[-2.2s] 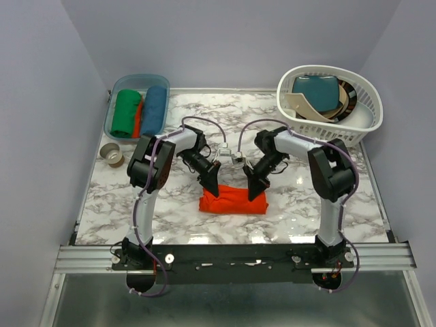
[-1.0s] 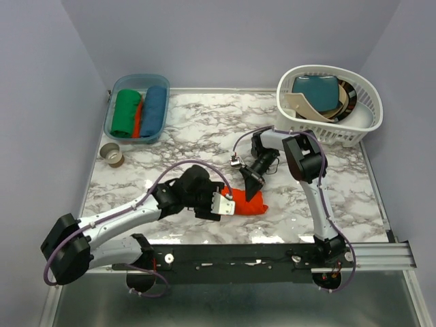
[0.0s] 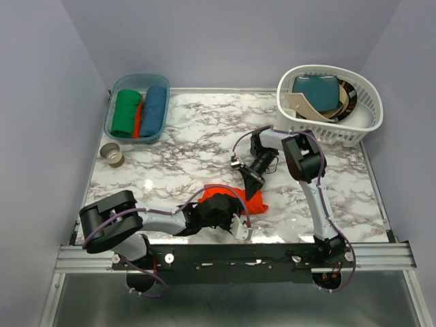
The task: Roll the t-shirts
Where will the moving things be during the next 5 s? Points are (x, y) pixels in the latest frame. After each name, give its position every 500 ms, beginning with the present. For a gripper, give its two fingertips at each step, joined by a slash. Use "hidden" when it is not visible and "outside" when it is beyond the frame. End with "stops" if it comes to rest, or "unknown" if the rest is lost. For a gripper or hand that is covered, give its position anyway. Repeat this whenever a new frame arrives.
orange t-shirt: (233, 200) (233, 196) (235, 192) (221, 184) (197, 133) (159, 87) (137, 81) (137, 89) (139, 97) (140, 102) (141, 104)
robot's left gripper: (240, 200)/(236, 215) (244, 194)/(241, 204) (244, 193)/(242, 199) (223, 179)/(223, 186) (211, 148)/(212, 153) (154, 64)/(158, 67) (141, 74)/(144, 77) (140, 79)/(142, 82) (142, 93)/(144, 96) (146, 99)/(148, 102) (154, 101)/(155, 104)
robot's right gripper: (248, 201)/(248, 201) (248, 200)/(248, 200) (250, 197)/(251, 198) (271, 188)/(274, 179) (281, 196)/(287, 183) (284, 193)/(293, 182) (287, 188)/(297, 178) (288, 188)/(298, 179) (290, 187)/(300, 178) (292, 188)/(303, 179) (293, 187)/(304, 179)

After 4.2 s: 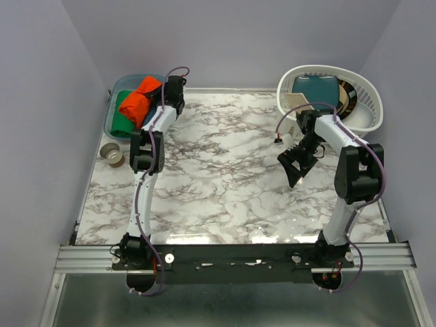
orange t-shirt: (140, 101) (141, 103) (142, 105) (143, 108) (144, 110) (148, 113) stops
robot's left gripper: (142, 97)/(145, 100) (151, 100)/(153, 103) (146, 103)/(148, 107) (152, 106)/(155, 113) (154, 97)/(167, 113) (126, 77)/(139, 80) (125, 101)/(145, 104) (137, 105)/(155, 109) (145, 107)/(147, 107) (135, 98)/(135, 98) (144, 106)/(144, 106)
robot's right gripper: (291, 186)/(302, 177) (292, 186)/(303, 178) (294, 189)/(304, 181) (292, 185)/(302, 178) (292, 184)/(302, 177) (289, 181)/(299, 175) (287, 177)/(297, 171) (289, 180)/(300, 172) stops

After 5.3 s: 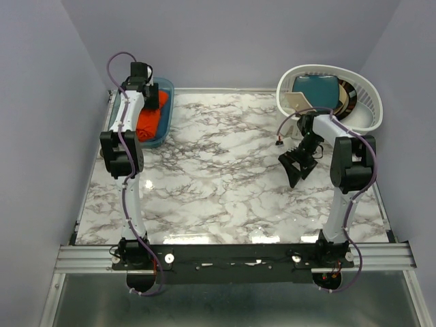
robot's left gripper: (141, 109)/(154, 108) (131, 89)/(152, 89) (132, 112)/(154, 114) (161, 132)/(182, 138) (162, 140)/(183, 148) (165, 134)/(186, 141) (168, 135)/(188, 140) (149, 113)/(172, 116) (145, 99)/(169, 100) (155, 94)/(177, 94) (153, 119)/(175, 119)
robot's right gripper: (292, 186)/(303, 179) (291, 182)/(302, 175) (284, 146)/(299, 130) (272, 153)/(287, 137) (271, 162)/(284, 144) (269, 167)/(281, 149) (274, 158)/(291, 142) (282, 140)/(304, 130) (275, 139)/(295, 127) (272, 142)/(290, 129) (269, 145)/(287, 133)

